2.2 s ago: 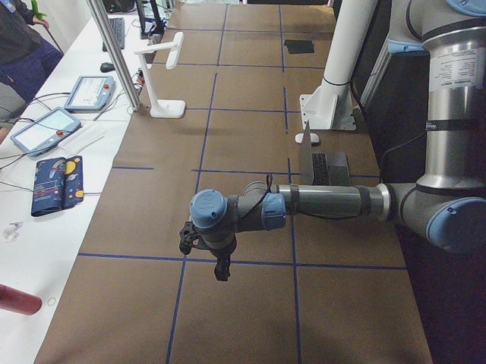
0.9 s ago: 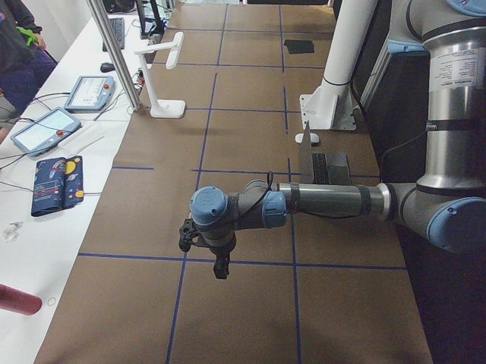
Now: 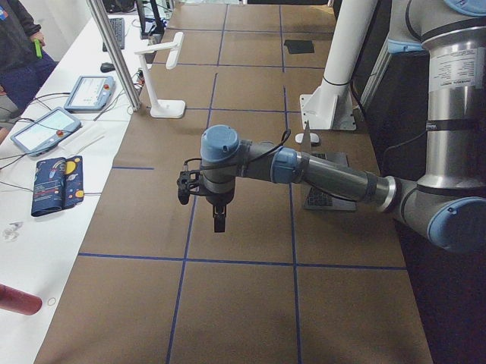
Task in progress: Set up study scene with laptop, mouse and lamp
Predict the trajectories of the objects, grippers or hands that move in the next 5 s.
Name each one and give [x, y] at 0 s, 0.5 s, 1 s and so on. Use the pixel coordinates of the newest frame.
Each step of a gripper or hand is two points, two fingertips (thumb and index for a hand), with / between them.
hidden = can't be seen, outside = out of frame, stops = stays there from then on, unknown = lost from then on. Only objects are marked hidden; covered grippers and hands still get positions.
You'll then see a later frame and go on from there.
robot's left gripper: [221, 228]/[220, 202] [249, 186]/[240, 164] [274, 154]/[258, 137] [285, 144]/[266, 132] [297, 143]/[275, 135] [313, 145]/[290, 142] [328, 148]/[304, 147] [329, 149]/[306, 149] [324, 150]/[301, 149] [323, 153]/[305, 153] [311, 153]/[309, 153]

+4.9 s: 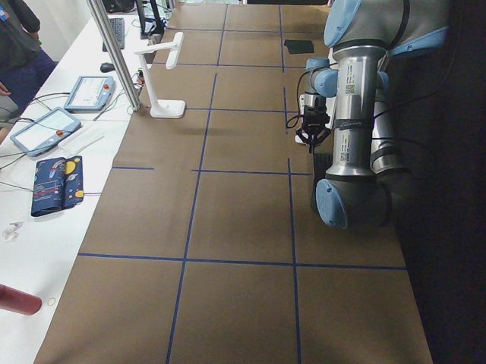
grey laptop: [330, 175] [303, 174] [275, 172] [251, 158] [239, 138] [228, 118] [222, 109] stops
human hand on the right: [37, 37]/[40, 42] outside outside outside outside [60, 42]/[57, 48] [62, 38]/[59, 44] [65, 31]/[62, 37] [63, 32]/[60, 38] [59, 40]/[56, 45] [55, 48]/[51, 54]
robot's left gripper: [313, 153]/[310, 153] [296, 150]/[295, 150] [264, 143]/[263, 143] [237, 132]/[235, 131] [221, 113]/[220, 113] [211, 90]/[210, 90] [208, 83]/[207, 83] [210, 83]/[208, 83] [218, 81]/[203, 78] [227, 80]/[209, 75] [246, 94]/[230, 85]

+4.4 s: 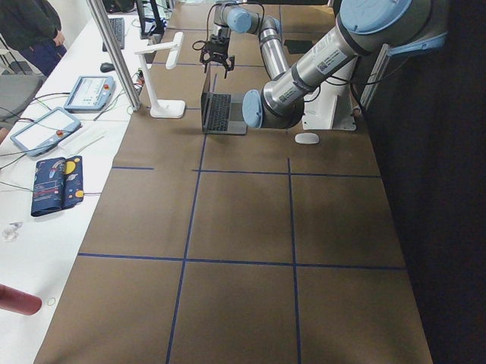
human hand on the right: [60, 39]/[57, 44] [56, 47]/[52, 53] [52, 56]/[47, 61] [47, 64]/[42, 70] [54, 45]/[51, 51] outside outside outside outside outside outside
robot's left gripper: [225, 79]/[207, 74] [242, 91]/[225, 82] [263, 104]/[252, 93] [273, 104]/[265, 91] [281, 105]/[276, 92] [283, 105]/[279, 92] stops
robot's right gripper: outside [238, 1]/outside [246, 11]/[248, 6] [261, 28]/[262, 23] [272, 35]/[273, 30] [281, 39]/[282, 32] [287, 40]/[288, 33] [291, 43]/[292, 36] [293, 43]/[294, 36] stops

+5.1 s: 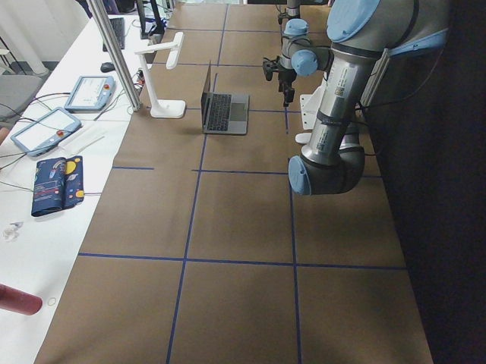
black mouse pad: hidden hidden hidden hidden hidden [286, 59] [275, 65] [262, 72] [249, 79] [240, 81] [234, 80]
robot's right gripper: [295, 44]/[296, 37] [295, 44]/[296, 39] [296, 44]/[296, 41] [296, 43]/[296, 42] [295, 43]/[295, 43] [287, 53]/[287, 52] [271, 61]/[271, 61] [259, 67]/[259, 66] [246, 75]/[246, 74] [234, 78]/[234, 78] [230, 74]/[230, 74]

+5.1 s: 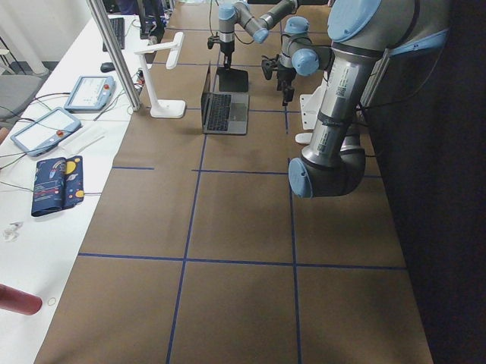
white computer mouse: [307, 138] [307, 138] [307, 138] [307, 138] [307, 138] [307, 138] [307, 138] [307, 139] [306, 138] [301, 131] [291, 119]
robot's left gripper: [284, 105]/[279, 91] [285, 110]/[280, 96] [294, 122]/[289, 109] [300, 133]/[297, 120] [301, 140]/[298, 126] [306, 144]/[303, 131] [312, 145]/[309, 131] [313, 145]/[310, 132] [312, 144]/[310, 135] [308, 140]/[306, 131] [300, 125]/[298, 116]
robot's right gripper: [229, 74]/[230, 74] [228, 74]/[229, 70] [222, 63]/[226, 55] [225, 46]/[228, 37] [225, 40]/[226, 31] [225, 39]/[226, 30] [224, 39]/[226, 30] [224, 39]/[226, 30] [225, 39]/[227, 30] [226, 38]/[228, 29] [232, 35]/[233, 26]

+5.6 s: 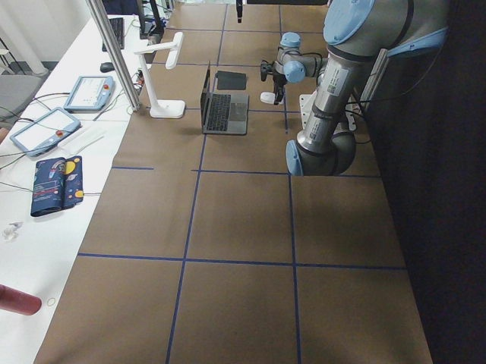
white computer mouse: [271, 98] [257, 79] [244, 68] [234, 75] [232, 76] [231, 79] [231, 81] [231, 81] [231, 81] hidden hidden
robot's left gripper: [277, 105]/[276, 96] [261, 87]/[261, 79] [246, 73]/[247, 66] [237, 81]/[238, 74] [234, 83]/[235, 76] [234, 83]/[235, 75] [232, 82]/[234, 71] [230, 85]/[231, 73] [230, 99]/[232, 87] [237, 116]/[242, 103] [235, 146]/[242, 132]
robot's right gripper: [241, 23]/[240, 15] [250, 13]/[248, 6] [252, 8]/[251, 2] [253, 8]/[251, 1] [253, 8]/[251, 1] [253, 8]/[251, 1] [252, 8]/[250, 1] [251, 7]/[249, 1] [247, 7]/outside [244, 3]/outside [243, 2]/outside

